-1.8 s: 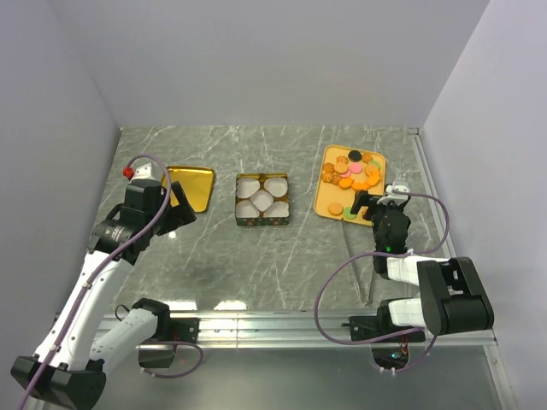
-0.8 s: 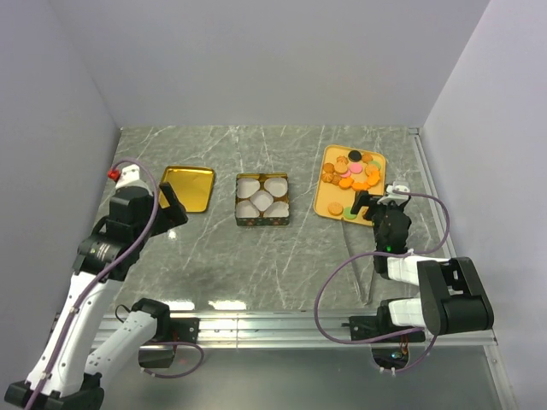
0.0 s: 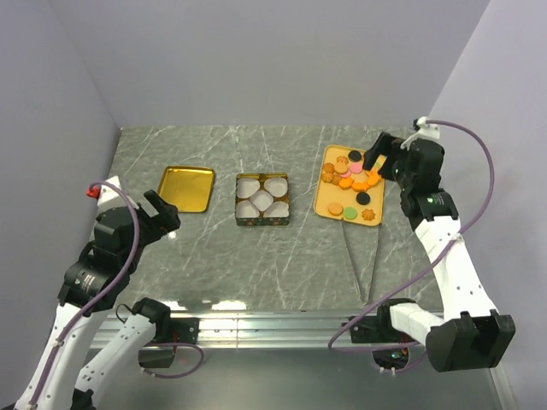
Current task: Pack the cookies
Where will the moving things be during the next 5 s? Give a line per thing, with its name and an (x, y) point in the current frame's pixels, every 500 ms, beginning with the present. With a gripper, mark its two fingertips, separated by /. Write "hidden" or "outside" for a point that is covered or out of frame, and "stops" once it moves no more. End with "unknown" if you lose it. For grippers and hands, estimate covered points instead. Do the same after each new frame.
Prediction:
metal tongs: (362, 260) (362, 260) (362, 260) (362, 260) (361, 262) (357, 264) (350, 265) (342, 256) (334, 230) (342, 212) (344, 199)
robot's left gripper: (145, 220)/(175, 207) (155, 219)/(186, 208) (157, 218)/(187, 209) (150, 217)/(180, 205) (151, 216)/(180, 205) (154, 216)/(183, 205) (160, 216)/(189, 207) stops
robot's right gripper: (367, 153)/(395, 162) (359, 226)/(386, 241) (349, 244)/(377, 254) (348, 254)/(376, 261) (349, 260)/(377, 266) (341, 269)/(361, 273) (337, 270)/(357, 278) (335, 270)/(348, 274) (323, 226)/(338, 231) (329, 218)/(345, 223) (333, 213)/(350, 216)

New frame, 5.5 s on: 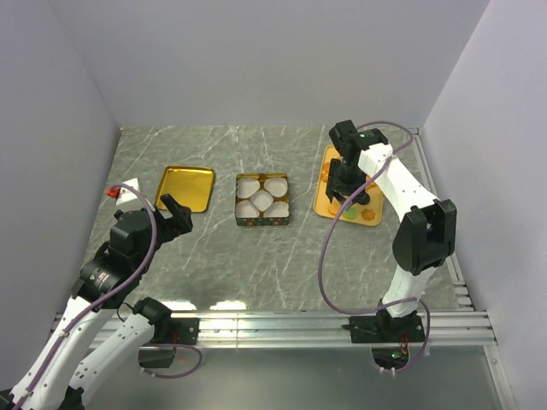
metal tongs: (344, 187) (350, 185) (349, 184) (351, 184) (351, 181) (351, 177) (335, 177) (297, 181) (273, 183) (267, 184) (265, 184)
orange fish-shaped cookie: hidden hidden hidden hidden hidden hidden (313, 167) (278, 173) (254, 178) (249, 182) (247, 184)
robot's right gripper: (333, 202)/(350, 205) (337, 200)/(353, 203) (338, 197)/(353, 200) (342, 196)/(354, 198) (342, 193)/(352, 195) (343, 190)/(353, 191) (331, 184)/(340, 187) (283, 191)/(292, 193) (264, 191)/(273, 193) (260, 192)/(268, 195) (258, 192)/(267, 195)

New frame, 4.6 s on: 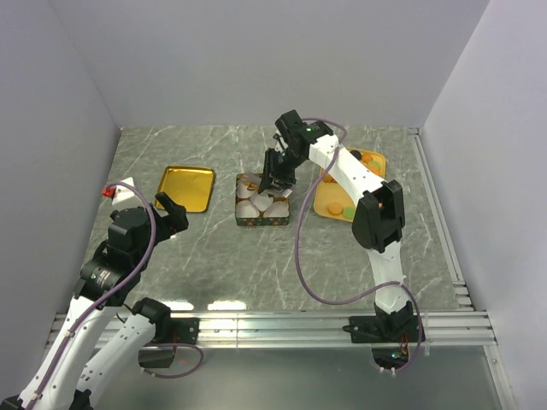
metal tongs: (266, 184) (265, 184) (265, 184) (277, 179) (326, 181) (341, 189) (342, 191) (339, 188) (335, 187) (337, 185) (346, 181)
golden swirl cookie: (327, 178) (327, 178) (327, 178) (327, 178) (327, 178) (327, 178) (327, 178) (327, 176) (327, 175) (330, 171) (339, 163)
robot's right gripper: (260, 193)/(268, 196) (258, 192)/(267, 195) (258, 192)/(269, 195) (265, 187)/(277, 190) (321, 185)/(332, 190) (333, 197)/(344, 203) (334, 197)/(345, 203) (330, 194)/(340, 201) (328, 191)/(336, 197) (329, 191)/(334, 195) (337, 189)/(342, 192)

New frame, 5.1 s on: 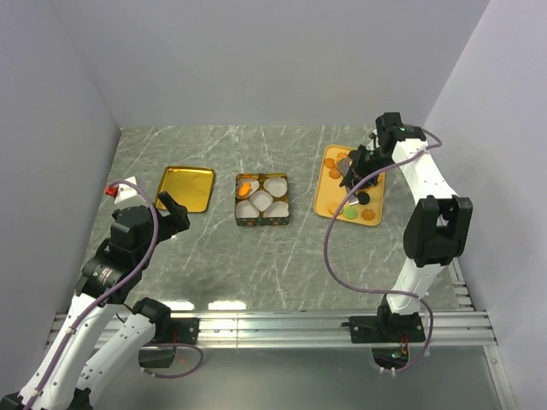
metal tongs: (348, 180) (351, 180) (322, 195) (305, 197) (294, 197) (291, 194) (290, 192) (299, 186) (339, 187) (354, 185) (357, 177)
golden swirl cookie: (341, 161) (339, 157) (303, 171) (286, 179) (276, 183) (275, 183) (269, 186) stops
robot's right gripper: (341, 186)/(346, 190) (343, 185)/(348, 188) (317, 201)/(322, 203) (298, 205)/(303, 207) (288, 205)/(293, 206) (286, 203)/(291, 205) (284, 199)/(293, 202) (294, 192)/(303, 196) (332, 190)/(341, 195) (345, 192)/(354, 198) (349, 182)/(358, 188)

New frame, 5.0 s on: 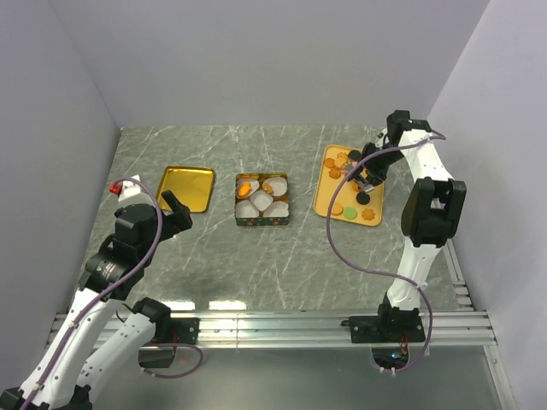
metal tongs: (357, 176) (356, 172) (352, 176) (353, 175) (365, 188) (375, 209) (375, 198) (372, 197) (369, 201) (364, 205) (348, 201)
black round cookie: (363, 198) (363, 198) (363, 198) (363, 198) (363, 198) (363, 198) (363, 198) (362, 198) (359, 197) (354, 196) (347, 193)
robot's left gripper: (157, 219)/(187, 208) (154, 219)/(184, 207) (152, 219)/(181, 206) (151, 219)/(180, 206) (150, 219)/(179, 206) (152, 219)/(182, 207) (152, 219)/(182, 207) (148, 219)/(177, 206) stops
robot's right gripper: (349, 181)/(358, 188) (348, 177)/(356, 183) (344, 181)/(352, 188) (341, 176)/(349, 184) (356, 188)/(367, 194) (367, 222)/(379, 228) (366, 205)/(379, 210) (362, 209)/(377, 214) (355, 210)/(370, 214) (355, 213)/(365, 216) (346, 215)/(352, 217)

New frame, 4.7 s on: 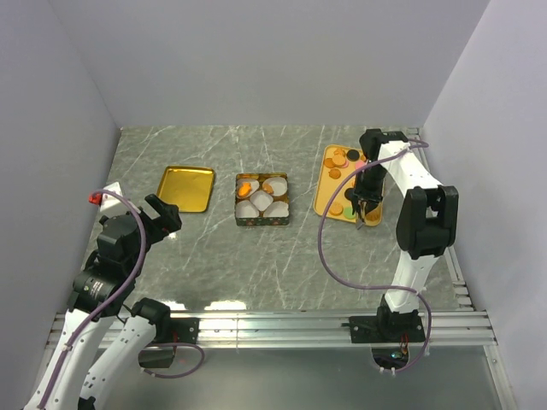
metal tongs: (362, 205) (337, 198) (308, 192) (274, 190) (257, 190) (251, 186) (242, 180) (232, 175) (233, 178) (289, 174) (336, 193)
robot's left gripper: (146, 219)/(175, 206) (150, 218)/(179, 206) (209, 184)/(234, 177) (239, 180)/(257, 168) (241, 173)/(260, 158) (252, 166)/(255, 163) (248, 165)/(251, 162) (236, 152)/(237, 151) (232, 154)/(236, 150) (195, 183)/(218, 170) (177, 224)/(205, 215)
robot's right gripper: (354, 214)/(362, 216) (339, 214)/(344, 215) (303, 197)/(307, 198) (266, 194)/(270, 195) (244, 195)/(248, 195) (243, 194)/(249, 193) (233, 197)/(247, 195) (223, 206)/(232, 206) (219, 205)/(222, 205) (271, 188)/(276, 189) (338, 219)/(343, 220)

